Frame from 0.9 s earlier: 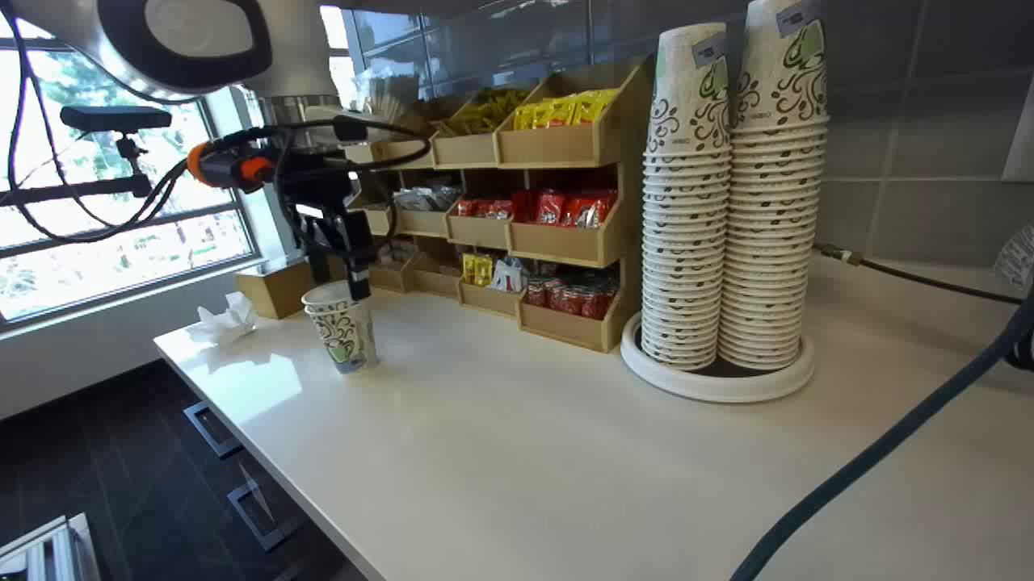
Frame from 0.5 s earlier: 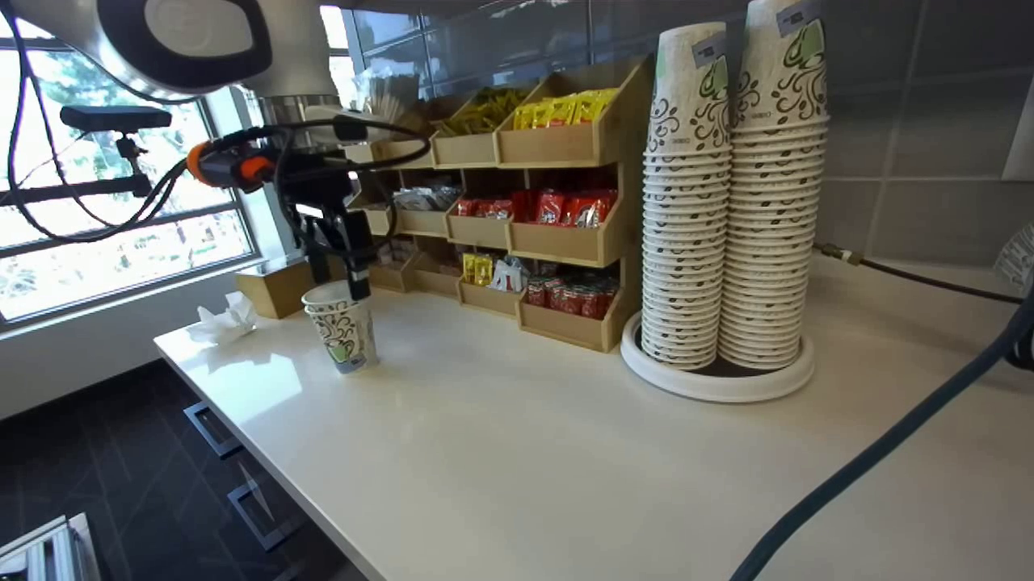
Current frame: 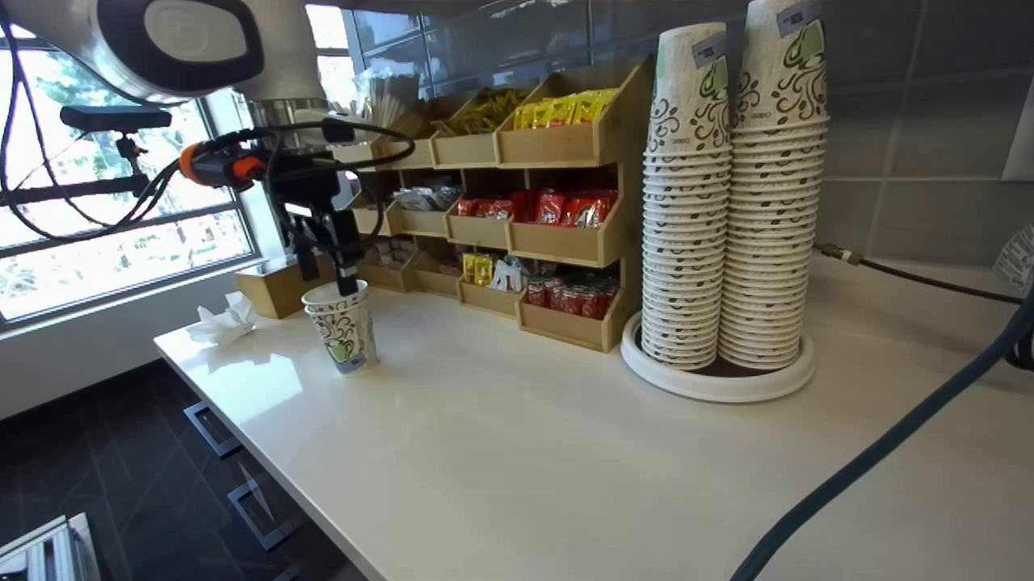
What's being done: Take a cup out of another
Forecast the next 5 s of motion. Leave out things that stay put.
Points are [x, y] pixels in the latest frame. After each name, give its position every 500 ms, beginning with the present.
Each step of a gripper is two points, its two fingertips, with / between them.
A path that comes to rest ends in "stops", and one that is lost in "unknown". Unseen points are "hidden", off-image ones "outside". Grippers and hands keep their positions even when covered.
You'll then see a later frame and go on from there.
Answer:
patterned paper cup: [342, 324] [342, 324] [342, 326] [342, 325] [342, 325] [343, 326] [345, 320] [351, 307] [351, 284] [348, 258] [346, 230]
patterned paper cup: [344, 331] [344, 331] [344, 333] [344, 332] [344, 332] [344, 334] [347, 329] [354, 328] [360, 328] stops
gripper: [350, 294]/[315, 282] [339, 304]/[311, 292] [332, 307]/[321, 302] [340, 298]/[328, 292] [355, 300]/[331, 287] [354, 300]/[343, 294] [352, 292]/[351, 291] [357, 282]/[356, 282] [362, 265]/[361, 264] [354, 231]/[353, 231] [339, 188]/[338, 188]

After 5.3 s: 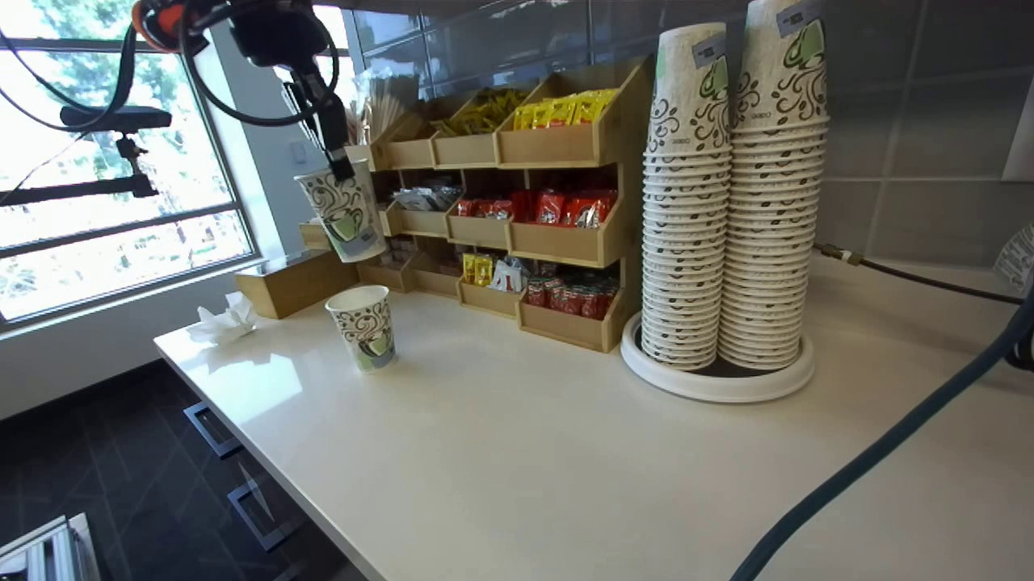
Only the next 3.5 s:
patterned paper cup: [344, 211] [367, 232] [365, 282] [375, 308] [384, 324] [392, 333] [394, 343] [396, 353]
gripper: [348, 179]/[347, 178] [369, 202]/[369, 201] [371, 259]/[371, 258] [378, 291]/[378, 290] [394, 305]/[393, 304] [399, 312]/[399, 310] [402, 325]/[402, 324] [404, 335]/[402, 333]

